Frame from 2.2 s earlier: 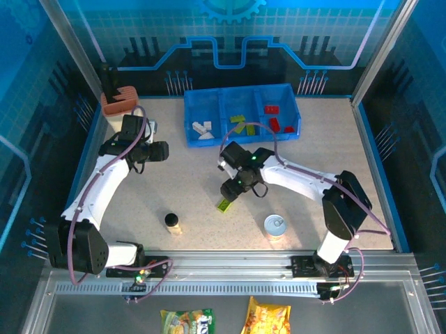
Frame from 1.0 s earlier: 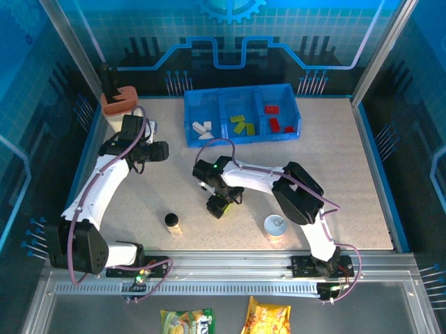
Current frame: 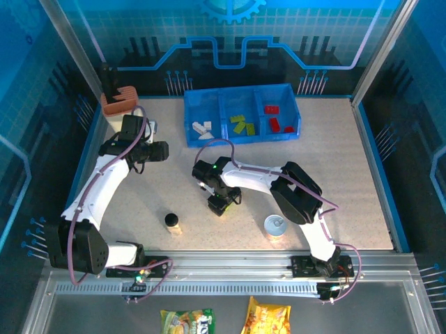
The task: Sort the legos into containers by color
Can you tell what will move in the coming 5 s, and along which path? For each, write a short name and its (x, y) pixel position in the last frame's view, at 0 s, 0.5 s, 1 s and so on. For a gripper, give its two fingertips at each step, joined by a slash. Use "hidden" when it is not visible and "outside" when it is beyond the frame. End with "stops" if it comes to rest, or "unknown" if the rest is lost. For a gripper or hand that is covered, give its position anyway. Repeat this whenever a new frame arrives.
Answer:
lime green lego brick: (225, 205) (229, 196) (240, 168) (242, 143) (241, 135) (239, 133) (237, 134) hidden (237, 134) stops
robot's left gripper: (149, 151)/(164, 151) (149, 151)/(164, 151) (149, 151)/(164, 151) (149, 151)/(164, 151) (148, 151)/(163, 151) (148, 151)/(163, 151) (148, 151)/(163, 151) (148, 151)/(163, 151) (161, 153)/(175, 154) (193, 157)/(207, 161) (224, 173)/(237, 178)
robot's right gripper: (222, 211)/(232, 200) (225, 202)/(236, 192) (233, 172)/(246, 166) (233, 143)/(247, 140) (234, 134)/(247, 132) (235, 134)/(250, 133) (236, 134)/(252, 132) (236, 149)/(251, 145) (247, 174)/(261, 168) (275, 171)/(285, 171) (286, 169)/(295, 170)

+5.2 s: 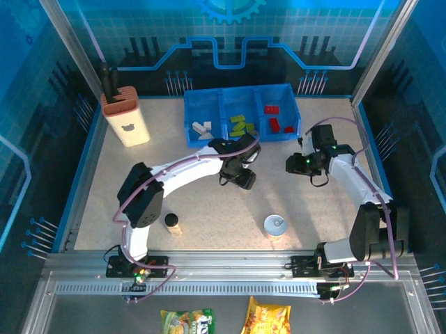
white lego brick: (245, 188) hidden hidden hidden hidden (229, 175) (209, 148) (205, 133) stops
robot's left gripper: (234, 178)/(247, 184) (241, 183)/(254, 191) (239, 185)/(250, 193) (240, 186)/(248, 192) (240, 186)/(247, 190) (224, 171)/(231, 175) (203, 143)/(211, 145) (204, 129)/(212, 129) (205, 132)/(214, 130) (203, 132)/(213, 130) (184, 134)/(207, 130)
robot's right gripper: (288, 168)/(296, 169) (289, 168)/(298, 169) (289, 168)/(298, 169) (290, 170)/(299, 171) (291, 170)/(300, 171) (292, 170)/(301, 171) (292, 170)/(301, 171) (292, 171)/(301, 172) (293, 170)/(303, 171) (291, 166)/(309, 167) (291, 160)/(315, 162)

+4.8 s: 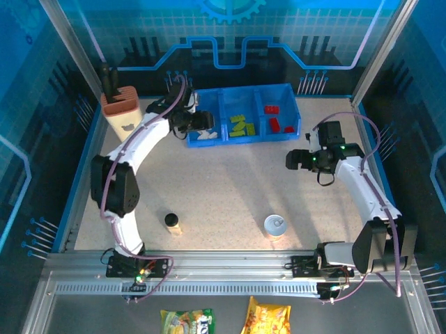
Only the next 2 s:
robot's left gripper: (195, 127)/(210, 124) (170, 148)/(194, 145) (151, 166)/(176, 168) (144, 157)/(169, 158) (146, 154)/(169, 154)
robot's right gripper: (290, 163)/(313, 165) (295, 158)/(320, 161) (296, 164)/(319, 165) (290, 158)/(314, 156) (290, 156)/(313, 154)

